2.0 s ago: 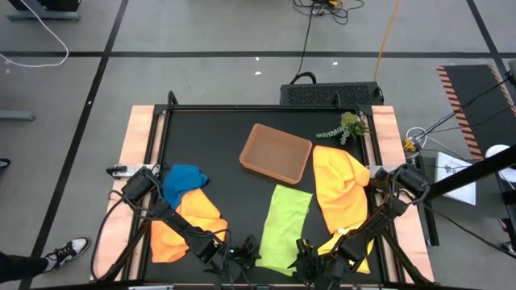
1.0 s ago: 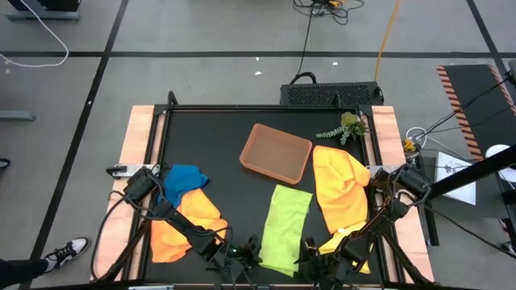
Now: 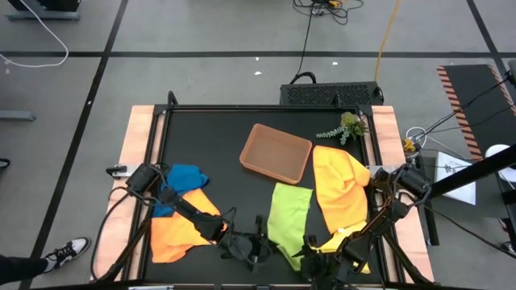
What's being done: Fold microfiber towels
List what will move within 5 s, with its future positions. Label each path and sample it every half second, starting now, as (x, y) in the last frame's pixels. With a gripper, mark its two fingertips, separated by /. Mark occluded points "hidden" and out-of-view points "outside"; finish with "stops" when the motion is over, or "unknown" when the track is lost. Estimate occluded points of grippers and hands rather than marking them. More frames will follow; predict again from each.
lime green towel: (289, 224) (289, 223) (290, 222) (291, 230) (288, 249) (291, 246) (293, 239) (294, 234) stops
left gripper: (279, 243)/(278, 245) (281, 238)/(281, 240) (282, 236)/(281, 238) (275, 244)/(275, 246) (263, 267)/(262, 268) (274, 242)/(273, 244) (284, 222)/(283, 224) (288, 211)/(287, 217) (287, 214)/(285, 225) (280, 229)/(277, 241) (276, 239)/(271, 250)
right gripper: (292, 256)/(293, 258) (291, 255)/(292, 257) (292, 257)/(293, 259) (297, 266)/(297, 268) (296, 279)/(297, 281) (301, 264)/(302, 267) (306, 246)/(307, 248) (309, 238)/(310, 240) (310, 233)/(312, 241) (302, 235)/(306, 249) (289, 246)/(297, 260)

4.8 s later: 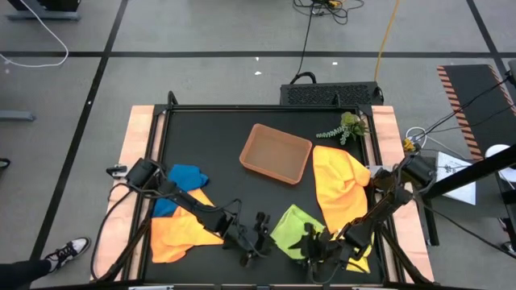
lime green towel: (297, 232) (297, 232) (297, 231) (297, 230) (297, 228) (297, 226) (293, 226) (289, 227) (285, 229) (283, 229) (280, 229)
left gripper: (275, 239)/(270, 251) (276, 238)/(271, 250) (278, 237)/(273, 250) (279, 237)/(273, 250) (279, 237)/(273, 250) (279, 238)/(273, 251) (279, 233)/(274, 246) (275, 231)/(270, 242) (274, 235)/(272, 238) stops
right gripper: (289, 246)/(298, 260) (288, 246)/(296, 261) (287, 246)/(294, 261) (287, 247)/(292, 261) (288, 248)/(291, 260) (289, 249)/(289, 259) (281, 249)/(282, 251) (277, 243)/(277, 246) (276, 242)/(276, 245) (279, 245)/(279, 247) (285, 241)/(287, 250)

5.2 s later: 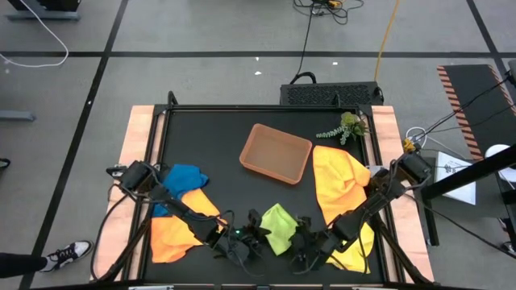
lime green towel: (279, 228) (277, 226) (275, 221) (274, 216) (274, 208) (271, 204) (272, 190) (275, 169) (276, 156) stops
left gripper: (271, 231)/(270, 233) (274, 225)/(273, 226) (273, 214)/(272, 217) (272, 207)/(271, 208) (270, 196)/(270, 199) (267, 193)/(267, 196) (264, 182)/(264, 184) (264, 161)/(264, 163) (265, 148)/(265, 150) stops
right gripper: (289, 238)/(291, 251) (288, 229)/(290, 244) (284, 226)/(287, 240) (282, 230)/(284, 236) (281, 224)/(281, 226) (278, 217)/(279, 219) (282, 198)/(283, 201) (285, 170)/(286, 173) (286, 153)/(286, 156) stops

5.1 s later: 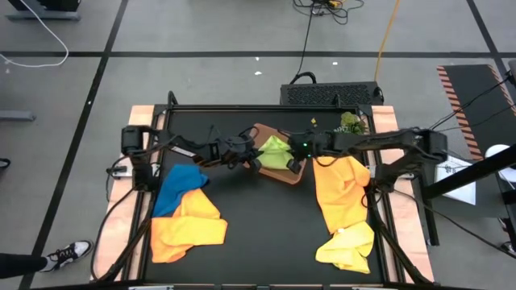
lime green towel: (275, 153) (275, 152) (276, 151) (273, 149) (271, 142) (270, 135) (268, 130) stops
brown plastic bin: (276, 153) (276, 153) (275, 154) (274, 151) (271, 143) (268, 135) (267, 130) stops
left gripper: (264, 151)/(264, 153) (264, 148)/(265, 153) (260, 148)/(264, 155) (259, 154)/(262, 162) (261, 160)/(263, 165) (263, 165)/(264, 169) (262, 173)/(262, 175) (247, 179)/(247, 182) (220, 181)/(217, 183) (204, 184)/(198, 184) (202, 183)/(193, 180)
right gripper: (286, 150)/(286, 152) (285, 148)/(287, 153) (285, 149)/(289, 157) (284, 152)/(288, 162) (284, 153)/(287, 161) (284, 153)/(287, 160) (283, 160)/(285, 166) (280, 180)/(282, 185) (280, 195)/(281, 200) stops

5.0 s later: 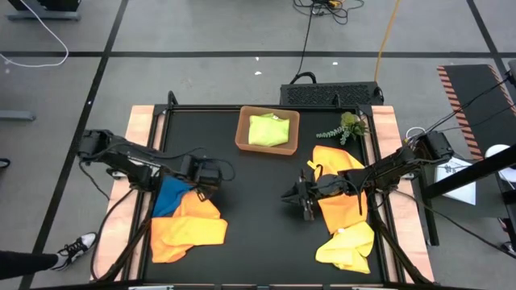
blue towel: (178, 189) (178, 189) (178, 189) (178, 190) (195, 186) (237, 182) (248, 195) (254, 195) (254, 199) (253, 205) (256, 205)
left gripper: (202, 183)/(193, 180) (203, 189)/(189, 184) (198, 190)/(186, 184) (193, 186)/(190, 185) (207, 179)/(204, 178) (233, 174)/(231, 177) (249, 181)/(248, 183) (253, 183)/(253, 185) (252, 189)/(251, 191) (250, 197)/(249, 199) (246, 200)/(245, 207)
right gripper: (281, 197)/(282, 201) (281, 199)/(282, 203) (281, 199)/(282, 203) (280, 198)/(281, 203) (279, 197)/(280, 202) (277, 192)/(279, 199) (275, 188)/(276, 199) (269, 191)/(271, 202) (268, 192)/(270, 200) (269, 192)/(270, 196) (275, 191)/(276, 193)

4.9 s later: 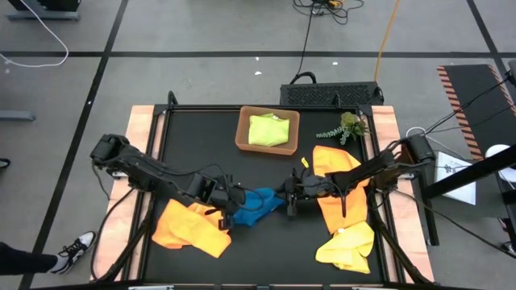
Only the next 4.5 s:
left gripper: (245, 201)/(244, 204) (250, 198)/(250, 211) (254, 197)/(256, 213) (253, 198)/(255, 213) (252, 200)/(252, 214) (254, 203)/(253, 214) (255, 203)/(254, 213) stops

